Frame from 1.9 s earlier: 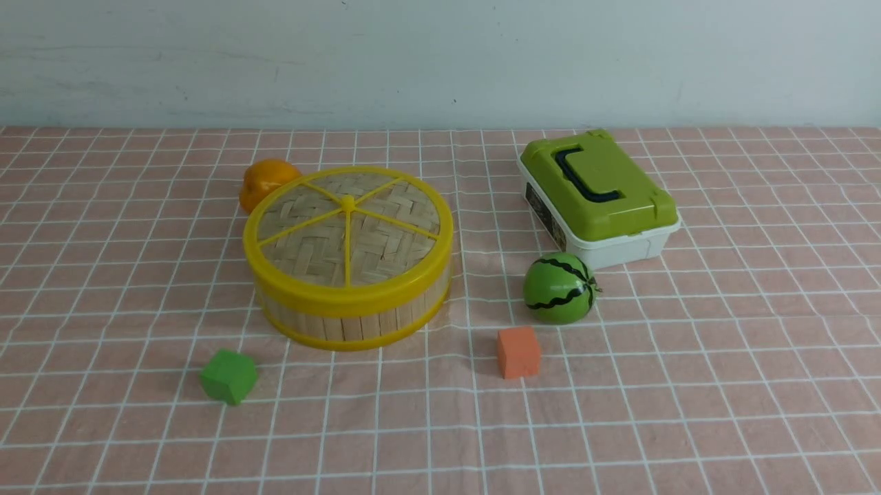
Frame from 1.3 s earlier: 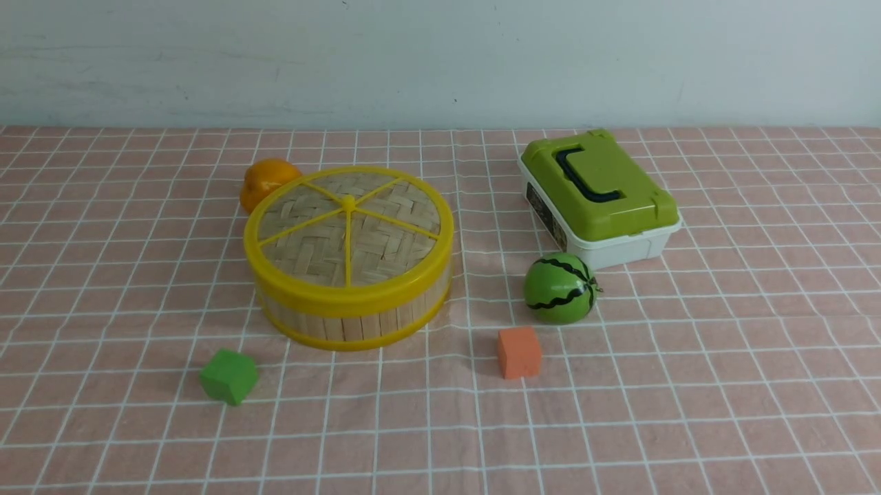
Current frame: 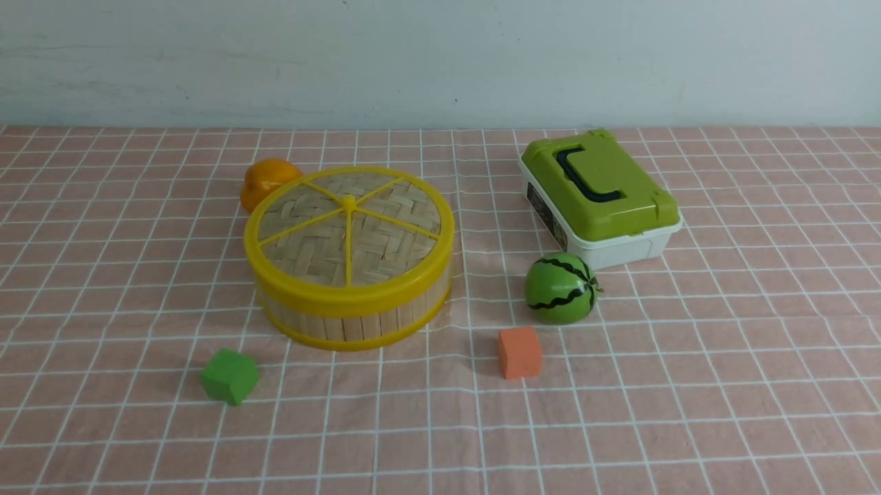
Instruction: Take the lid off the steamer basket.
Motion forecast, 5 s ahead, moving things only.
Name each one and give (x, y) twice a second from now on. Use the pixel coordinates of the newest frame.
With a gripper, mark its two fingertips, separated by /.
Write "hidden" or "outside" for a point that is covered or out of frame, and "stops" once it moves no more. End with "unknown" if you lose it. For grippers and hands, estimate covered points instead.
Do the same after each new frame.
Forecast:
yellow-rimmed woven steamer lid: (348, 234) (348, 234) (348, 234) (348, 234) (348, 234) (348, 234) (350, 208) (256, 103) (16, 77) (88, 198) (146, 296)
robot's left gripper: outside outside (203, 90)/(203, 90) (321, 124)/(322, 124) (338, 187)/(376, 196) (342, 200)/(373, 204) (349, 202)/(360, 203) (289, 0)/(304, 0) outside (82, 259)/(95, 256) (123, 261)/(164, 251)

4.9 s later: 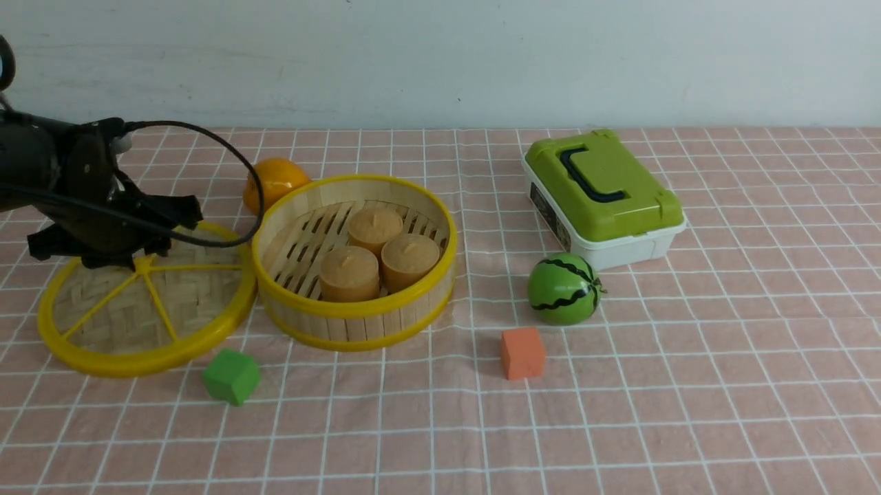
robot's left gripper: (131, 257)/(162, 249) outside outside outside outside outside stops

